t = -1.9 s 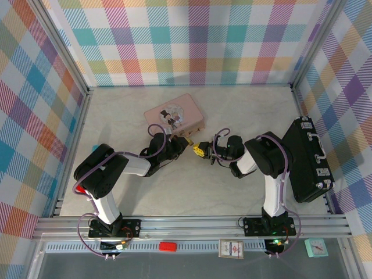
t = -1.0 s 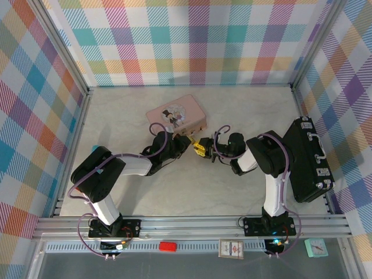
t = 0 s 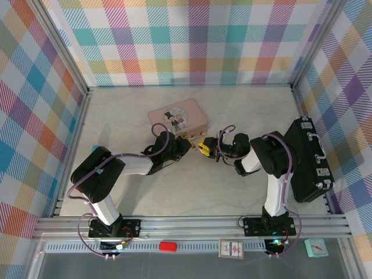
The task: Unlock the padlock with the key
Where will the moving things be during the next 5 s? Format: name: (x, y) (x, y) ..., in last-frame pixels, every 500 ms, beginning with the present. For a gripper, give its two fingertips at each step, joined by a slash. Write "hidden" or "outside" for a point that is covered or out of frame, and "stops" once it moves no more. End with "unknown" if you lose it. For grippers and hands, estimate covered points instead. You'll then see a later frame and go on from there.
pink tin box: (178, 122) (178, 122) (178, 122) (177, 122) (177, 122) (174, 125) (174, 126) stops
brass padlock: (190, 141) (190, 142) (190, 142) (190, 141) (188, 143) (183, 147) (181, 148) (180, 150) stops
small metal key: (194, 147) (194, 147) (194, 147) (194, 147) (193, 149) (187, 153) (186, 154) (184, 157) stops
robot's left gripper: (191, 144)/(191, 144) (191, 144)/(191, 144) (191, 144)/(191, 144) (191, 144)/(191, 144) (190, 146)/(190, 146) (182, 148)/(182, 148) (180, 149)/(180, 149) (180, 153)/(180, 153) stops
robot's right gripper: (199, 143)/(199, 146) (197, 146)/(197, 150) (197, 149)/(197, 151) (196, 148)/(196, 148) (197, 150)/(198, 153) (197, 148)/(200, 148) (186, 166)/(189, 162) stops

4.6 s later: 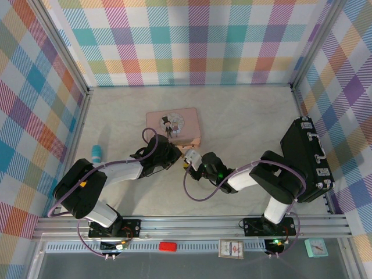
robot's left gripper: (181, 154)/(181, 154) (182, 154)/(182, 153) (182, 154)/(182, 154) (182, 154)/(182, 154) (181, 154)/(181, 154) (182, 154)/(182, 154) (182, 155)/(185, 152) (160, 148)/(169, 143) (141, 142)/(153, 138) (141, 140)/(153, 136) (144, 138)/(156, 135)
robot's right gripper: (184, 164)/(187, 161) (186, 164)/(189, 160) (185, 163)/(189, 158) (185, 161)/(187, 158) (184, 160)/(186, 158) (185, 159)/(186, 159) (186, 160)/(187, 160) (188, 162)/(188, 162) (188, 162)/(191, 162) (185, 154)/(190, 154) (184, 157)/(191, 155)

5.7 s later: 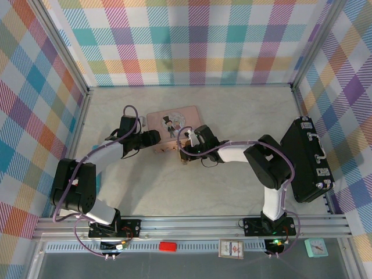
pink tin box: (175, 128) (175, 128) (176, 128) (179, 127) (182, 126) (183, 123) stops
brass padlock: (183, 155) (180, 155) (179, 154) (184, 153) (187, 151) (190, 146) (194, 141) (202, 139) (211, 139) (224, 162) (227, 178)
small metal key: (185, 163) (182, 164) (178, 164) (182, 162) (183, 160) (185, 153) (189, 148) (197, 145) (206, 147) (221, 172) (227, 188)
robot's left gripper: (148, 140)/(158, 137) (149, 140)/(159, 137) (151, 139)/(160, 136) (156, 140)/(165, 137) (159, 143)/(167, 139) (164, 146)/(172, 142) (164, 146)/(172, 142) (164, 141)/(173, 136) (145, 138)/(157, 136) (138, 154)/(151, 153) (135, 152)/(149, 151)
robot's right gripper: (180, 154)/(184, 154) (179, 152)/(179, 152) (180, 150)/(180, 150) (186, 149)/(186, 150) (188, 148)/(188, 148) (194, 142)/(194, 142) (199, 137)/(199, 137) (207, 136)/(207, 136) (212, 137)/(212, 137) (225, 158)/(225, 158) (228, 175)/(229, 175)

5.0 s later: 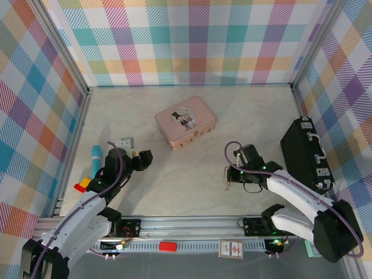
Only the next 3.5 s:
brass padlock: (227, 178) (220, 178) stops
small metal key: (227, 188) (222, 189) (220, 187) stops
robot's left gripper: (135, 152)/(149, 151) (134, 152)/(148, 151) (134, 153)/(149, 152) (126, 149)/(144, 146) (110, 139)/(132, 134) (115, 141)/(135, 139) (118, 138)/(137, 136) (118, 138)/(138, 136)
robot's right gripper: (228, 175)/(228, 175) (219, 175)/(220, 175) (216, 174)/(216, 174) (213, 156)/(224, 153) (235, 132)/(257, 129) (242, 139)/(262, 138) (245, 134)/(264, 134) (245, 133)/(264, 133)

